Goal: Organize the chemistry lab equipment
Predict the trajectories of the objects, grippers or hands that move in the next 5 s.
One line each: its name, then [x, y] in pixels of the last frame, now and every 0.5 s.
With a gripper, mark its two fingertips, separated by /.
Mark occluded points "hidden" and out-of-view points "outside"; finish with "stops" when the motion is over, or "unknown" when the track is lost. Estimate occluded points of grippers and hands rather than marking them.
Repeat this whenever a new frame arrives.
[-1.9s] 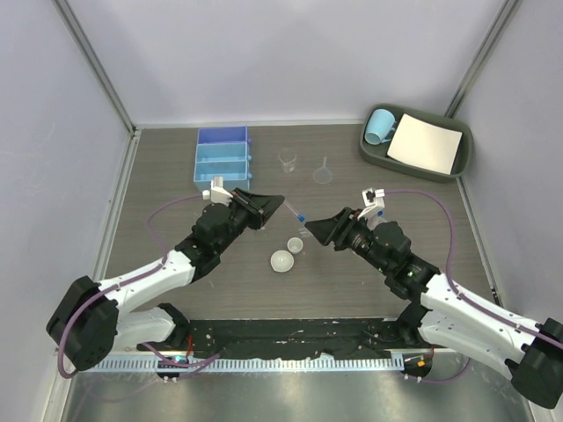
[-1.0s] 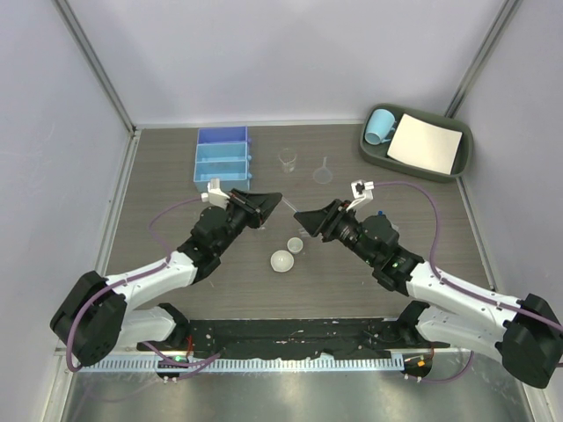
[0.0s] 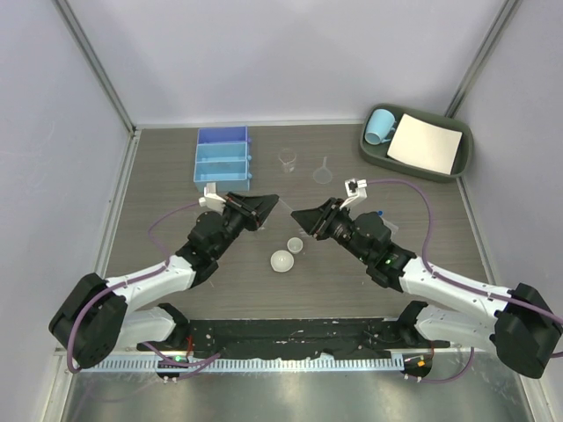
blue-capped test tube: [289, 207] [288, 207] [296, 201] [333, 199] [370, 212] [379, 218] [380, 224] [380, 223] [381, 221] stops
robot's left gripper: [275, 197]/[275, 195] [274, 196]/[275, 194] [280, 193]/[283, 185] [269, 200]/[280, 194] [269, 227]/[281, 222] [271, 242]/[282, 238] [275, 246]/[285, 242] [276, 247]/[286, 243] stops
robot's right gripper: [293, 213]/[296, 213] [291, 212]/[294, 212] [297, 208]/[300, 208] [332, 197]/[337, 197] [375, 215]/[380, 216] [374, 223]/[378, 224] [377, 226]/[381, 227] [375, 225]/[380, 226] [376, 224]/[380, 225] [375, 223]/[379, 224] [376, 218]/[383, 220]

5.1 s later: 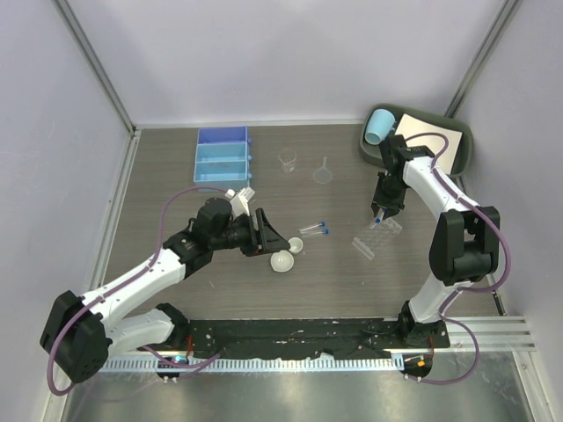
robot's left gripper: [279, 248]/[289, 244] [279, 248]/[290, 245] [288, 219]/[304, 219] [295, 194]/[315, 200] [296, 205]/[316, 221] [299, 209]/[315, 225] [299, 216]/[315, 233] [300, 215]/[314, 232] [307, 204]/[319, 223] [311, 207]/[320, 222] [313, 212]/[319, 222]
robot's right gripper: [376, 216]/[384, 218] [377, 204]/[385, 206] [368, 213]/[379, 214] [373, 231]/[386, 231] [371, 240]/[384, 240] stops

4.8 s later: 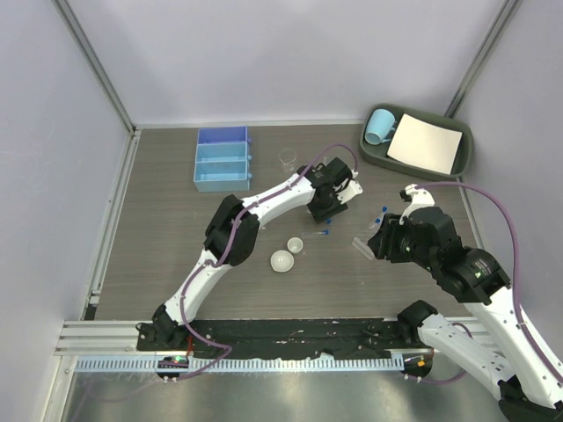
blue-capped test tube: [318, 222] [318, 220] [313, 222] [314, 229] [325, 240] [325, 256] [321, 259] [319, 260] [319, 260] [318, 259] hidden
robot's left gripper: [313, 210]/[319, 222] [314, 215]/[319, 222] [312, 222]/[312, 223] [315, 219]/[316, 220] [324, 244]/[324, 245] [325, 256]/[325, 257] [321, 263]/[321, 264] [320, 262]/[320, 263] [320, 260]/[320, 261] [319, 259]/[319, 260] [318, 237]/[323, 253]
robot's right gripper: [369, 242]/[382, 242] [369, 243]/[382, 243] [367, 242]/[380, 242] [364, 239]/[377, 238] [354, 257]/[364, 253] [345, 267]/[351, 261] [331, 249]/[337, 244] [325, 246]/[330, 242] [324, 248]/[328, 244] [325, 248]/[327, 246] [326, 239]/[329, 238]

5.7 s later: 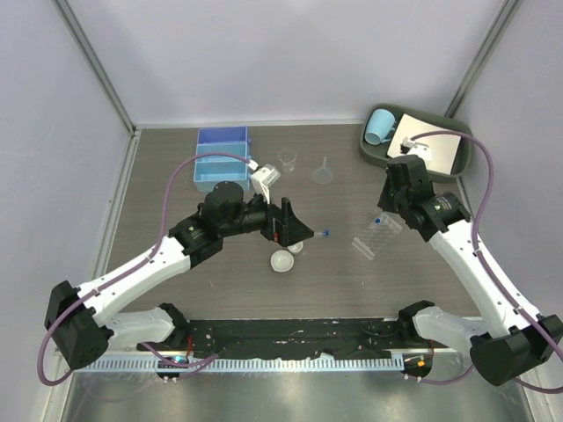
robot's right gripper: [383, 197]/[388, 198] [395, 203]/[399, 204] [391, 209]/[395, 210] [383, 207]/[387, 208] [381, 206]/[385, 207] [383, 208]/[387, 209] [380, 208]/[384, 209] [380, 209]/[384, 210] [381, 213]/[386, 214] [382, 217]/[386, 219] [380, 219]/[386, 221]

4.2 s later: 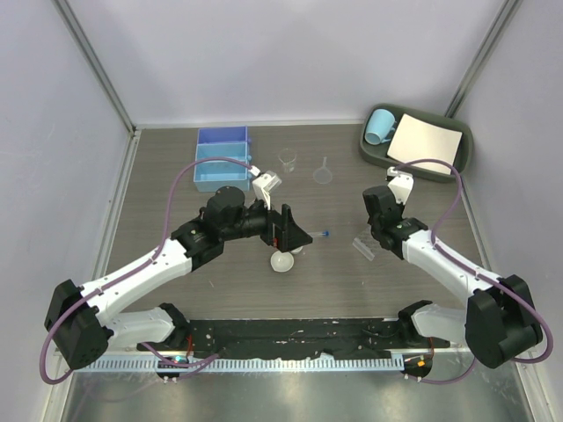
blue-capped test tube: [315, 234] [315, 234] [315, 234] [315, 234] [315, 234] [315, 234] hidden hidden [325, 229] [339, 235] [350, 249]
robot's left gripper: [293, 225]/[312, 238] [293, 225]/[311, 238] [293, 225]/[311, 238] [292, 214]/[316, 226] [297, 206]/[319, 224] [301, 219]/[319, 240] [303, 225]/[319, 245] [311, 233]/[316, 239] [311, 233]/[313, 236] [341, 233]/[343, 236] [348, 250]/[349, 253]
robot's right gripper: [382, 213]/[386, 214] [382, 219]/[386, 220] [376, 219]/[391, 224] [376, 195]/[396, 202] [366, 213]/[389, 217] [371, 221]/[393, 224] [371, 225]/[393, 228] [372, 227]/[391, 230] [375, 230]/[392, 232] [384, 230]/[400, 231] [362, 259]/[373, 256]

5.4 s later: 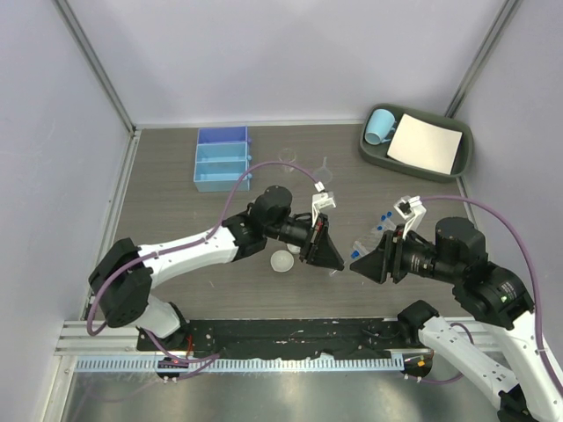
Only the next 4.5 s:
robot's left gripper: [343, 265]/[344, 267] [338, 271]/[337, 273] [337, 272]/[337, 274] [337, 272]/[337, 274] [338, 268]/[336, 277] [330, 221]/[343, 234] [303, 230]/[322, 240] [301, 236]/[320, 245] stops
robot's right gripper: [350, 265]/[359, 260] [344, 261]/[352, 257] [340, 257]/[344, 255] [341, 261]/[345, 259] [343, 260]/[343, 260] [354, 244]/[356, 244] [387, 226]/[390, 226] [379, 226]/[382, 227] stops

